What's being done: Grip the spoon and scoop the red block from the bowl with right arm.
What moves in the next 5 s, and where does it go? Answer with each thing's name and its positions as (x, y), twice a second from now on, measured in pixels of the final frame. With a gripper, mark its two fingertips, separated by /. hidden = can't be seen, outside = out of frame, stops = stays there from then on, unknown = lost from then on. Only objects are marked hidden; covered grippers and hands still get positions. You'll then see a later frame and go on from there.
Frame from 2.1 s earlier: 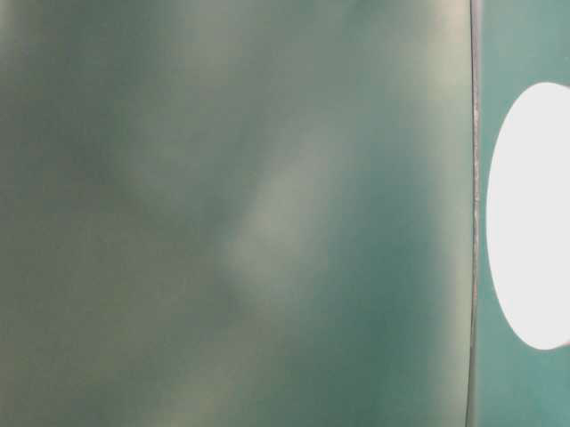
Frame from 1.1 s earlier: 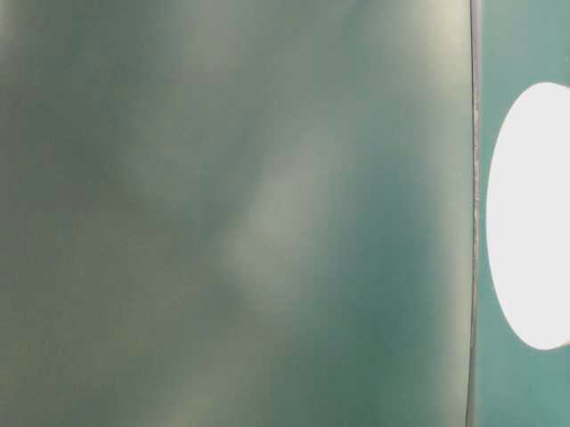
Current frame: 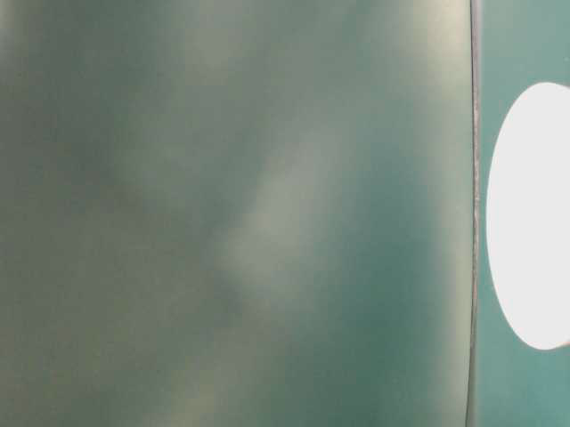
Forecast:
red plastic spoon: hidden hidden hidden hidden hidden (519, 29) (383, 72) (327, 121) (334, 150) (383, 153) (443, 117)
black robot gripper: outside outside outside outside outside outside (359, 31)/(373, 26) (304, 90)/(317, 85) (307, 125)/(320, 119) (352, 132)/(365, 124) (406, 103)/(414, 97)

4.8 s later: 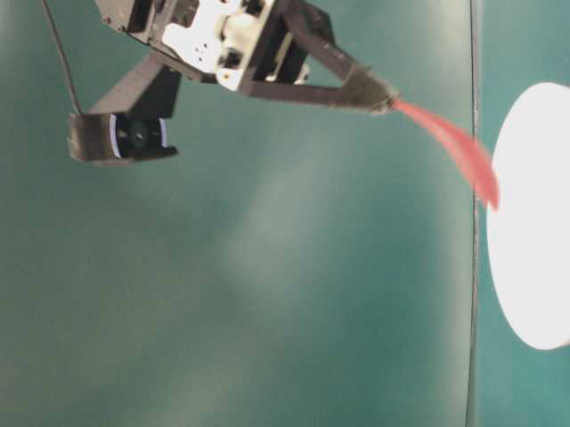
red plastic spoon: (425, 121) (472, 111) (500, 113) (515, 124) (529, 122) (536, 130) (544, 145) (538, 184) (526, 204) (520, 215) (515, 226)
small red-orange block: hidden hidden hidden hidden hidden hidden hidden hidden (568, 287) (566, 294) (564, 302)
black robot gripper: (388, 106)/(397, 99) (433, 100)/(440, 93) (461, 103)/(467, 97) (478, 114)/(483, 108) (493, 113)/(497, 109) (501, 120)/(504, 116) (510, 133)/(512, 130) (505, 170)/(504, 174) (494, 188)/(493, 193) (489, 198)/(487, 203) (484, 208)/(482, 213)

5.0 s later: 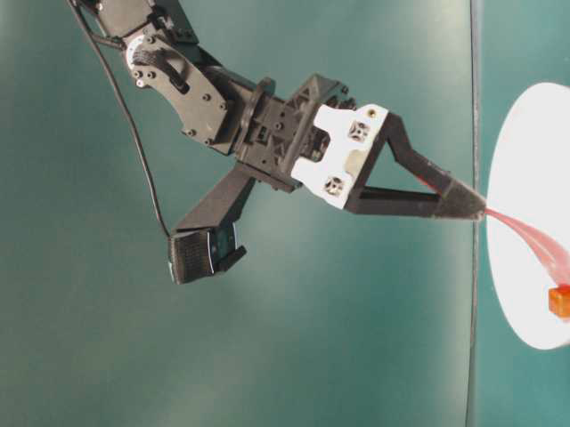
red plastic spoon: (515, 226) (507, 219) (499, 213) (492, 206) (492, 206) (493, 205) (487, 190) (477, 157) (490, 120) (502, 92) (511, 114)
small red-orange block: (564, 302) (558, 302) (552, 303) (546, 304) (548, 304) (553, 303) (560, 301) hidden hidden hidden hidden
black robot gripper: (484, 208)/(482, 213) (478, 201)/(475, 206) (471, 193)/(468, 199) (465, 186)/(461, 191) (465, 186)/(461, 191) (466, 185)/(463, 190) (460, 171)/(456, 176) (448, 139)/(444, 144) (459, 103)/(456, 109) (470, 77)/(467, 83) (480, 98)/(477, 104)

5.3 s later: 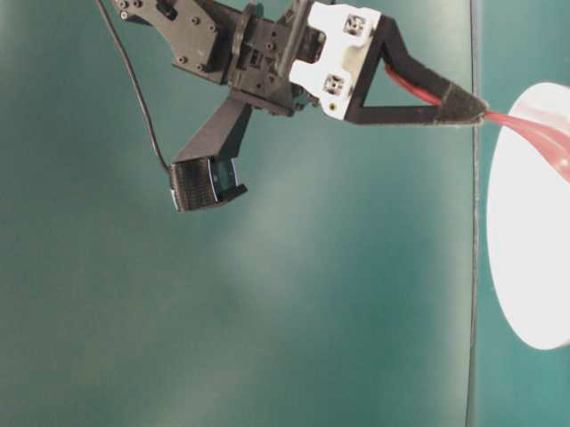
red plastic spoon: (517, 127) (531, 133) (534, 167) (527, 203) (516, 222) (507, 233) (492, 234) (472, 233) (439, 224) (428, 193) (436, 164)
small red-orange block: hidden hidden hidden hidden (566, 310) (564, 310) (550, 309) (523, 309) (476, 303) (452, 271) (455, 239)
black robot gripper: (486, 111)/(484, 117) (500, 120)/(498, 126) (503, 155)/(501, 160) (497, 189)/(495, 194) (487, 206)/(484, 212) (479, 216)/(475, 222) (465, 216)/(461, 222) (446, 212)/(441, 219) (417, 199)/(410, 206) (411, 165)/(404, 172) (424, 135)/(416, 141)

